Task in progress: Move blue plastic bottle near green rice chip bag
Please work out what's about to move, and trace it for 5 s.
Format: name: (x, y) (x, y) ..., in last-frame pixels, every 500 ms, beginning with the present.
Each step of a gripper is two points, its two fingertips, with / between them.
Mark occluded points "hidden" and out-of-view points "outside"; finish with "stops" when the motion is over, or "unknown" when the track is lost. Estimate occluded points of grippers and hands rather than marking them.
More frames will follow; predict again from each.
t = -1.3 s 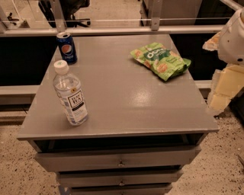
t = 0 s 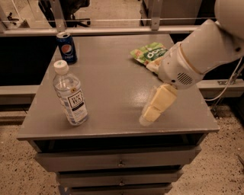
clear plastic bottle with white cap: (71, 95) (71, 95) (71, 95) (71, 95) (71, 95) (71, 95) (71, 95) (69, 96) (75, 95) (90, 88) (103, 81)
robot gripper with yellow fingers: (144, 121)/(147, 66) (128, 122)/(136, 69) (113, 123)/(124, 71) (88, 119)/(106, 66) (64, 116)/(88, 62) (48, 117)/(74, 64) (44, 123)/(69, 71) (45, 115)/(64, 80) (52, 107)/(69, 83) (70, 97)/(85, 79) (83, 90)/(97, 74)

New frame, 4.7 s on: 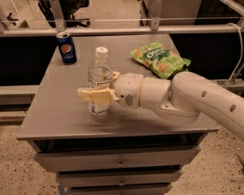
clear plastic bottle with white cap: (100, 83) (105, 81) (125, 71) (154, 57) (178, 54) (190, 58) (194, 59) (192, 60) stops
robot gripper with yellow fingers: (80, 91)/(94, 75) (84, 89)/(99, 74) (105, 81)/(119, 64) (135, 69)/(148, 49) (157, 67)/(171, 46) (170, 68)/(184, 50) (175, 67)/(189, 51) (173, 66)/(187, 51) (173, 65)/(187, 51) (169, 70)/(190, 49) (169, 77)/(199, 45)

